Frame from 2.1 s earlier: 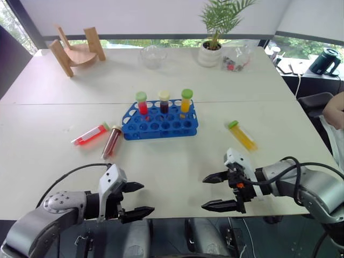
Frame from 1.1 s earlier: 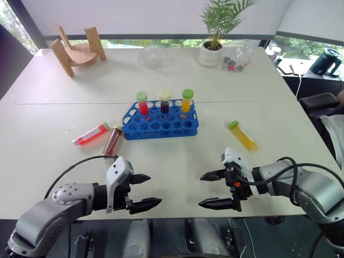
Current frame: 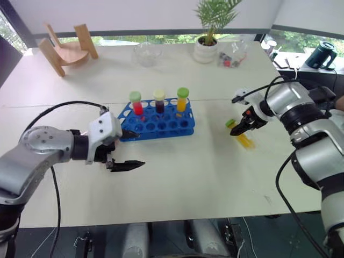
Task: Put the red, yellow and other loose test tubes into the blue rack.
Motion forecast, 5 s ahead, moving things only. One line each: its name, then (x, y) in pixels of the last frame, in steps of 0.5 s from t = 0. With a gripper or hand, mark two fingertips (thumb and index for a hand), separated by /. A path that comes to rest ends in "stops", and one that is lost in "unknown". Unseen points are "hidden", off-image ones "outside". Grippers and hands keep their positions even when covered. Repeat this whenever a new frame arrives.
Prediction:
yellow test tube with green cap: (240, 134) (218, 120) (191, 112) (183, 110) (181, 114) (182, 119) (181, 119) (183, 119) (184, 120) (187, 120) (190, 119)
dark brown test tube with cream cap: hidden hidden (105, 145) (105, 145) (105, 145) (106, 144) (104, 145) (106, 144) (101, 137) (83, 91) (125, 93)
red test tube with green cap: (86, 137) (81, 141) hidden hidden hidden (84, 137) (83, 137) (85, 137) (87, 136) (91, 134) (93, 133)
left gripper: (139, 135)/(145, 163) (133, 139)/(141, 164) (124, 136)/(131, 160) (120, 135)/(127, 159) (119, 137)/(127, 159) (105, 121)/(116, 140) (100, 132)/(109, 143) (105, 135)/(115, 149) (104, 131)/(109, 138) (87, 87)/(92, 92) (127, 89)/(132, 93)
right gripper: (237, 125)/(230, 134) (216, 115)/(210, 120) (192, 102)/(183, 108) (186, 100)/(176, 105) (183, 103)/(173, 111) (181, 108)/(169, 132) (176, 155)/(180, 187) (169, 148)/(167, 178) (169, 143)/(164, 171) (179, 141)/(176, 170) (180, 133)/(177, 162)

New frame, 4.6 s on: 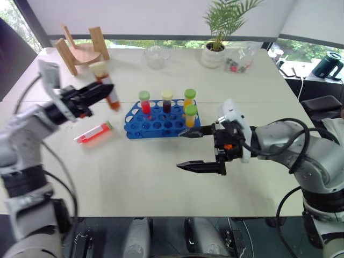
dark brown test tube with cream cap: (106, 86) (131, 96) (156, 105) (166, 110) (167, 110) (167, 111) (166, 110) (167, 117) (165, 121) (167, 122) (162, 122)
red test tube with green cap: (94, 132) (93, 133) (92, 133) (92, 133) (92, 133) (92, 134) (91, 134) (90, 135) (89, 135) (91, 134) (85, 136)
left gripper: (109, 82)/(114, 85) (133, 91)/(138, 96) (157, 101)/(162, 106) (168, 105)/(173, 111) (169, 106)/(174, 112) (168, 106)/(174, 112) (167, 104)/(173, 110) (168, 112)/(173, 118) (156, 114)/(167, 128) (106, 100)/(118, 119) (87, 108)/(94, 125)
right gripper: (178, 135)/(176, 166) (181, 132)/(178, 161) (184, 130)/(179, 157) (184, 129)/(179, 155) (182, 128)/(177, 154) (180, 127)/(174, 153) (178, 127)/(171, 153) (175, 128)/(168, 153) (174, 130)/(167, 155) (168, 140)/(165, 167) (163, 144)/(160, 173)

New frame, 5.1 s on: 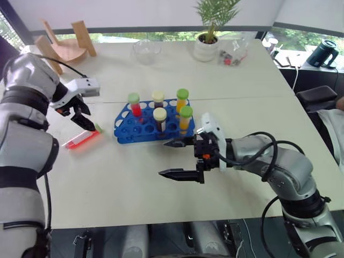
red test tube with green cap: (83, 137) (84, 137) (84, 135) (106, 124) (127, 113) (138, 111) (142, 112) (141, 112) (139, 113) (140, 116) (140, 119)
left gripper: (90, 114)/(96, 130) (90, 126)/(94, 143) (88, 132)/(91, 139) (108, 119)/(113, 125) (127, 107)/(135, 112) (137, 104)/(146, 109) (141, 106)/(149, 111) (140, 106)/(148, 111) (138, 106)/(146, 112) (139, 110)/(147, 116) (139, 114)/(147, 119)
right gripper: (163, 144)/(158, 173) (167, 140)/(159, 167) (171, 142)/(164, 170) (173, 140)/(168, 167) (175, 138)/(171, 164) (175, 135)/(172, 161) (175, 134)/(171, 159) (174, 134)/(170, 159) (172, 134)/(167, 158) (170, 133)/(165, 157) (167, 133)/(163, 157)
human hand: outside outside outside outside (342, 128)/(333, 130) (337, 133)/(327, 133) (332, 134)/(322, 135) (327, 132)/(317, 133) stops

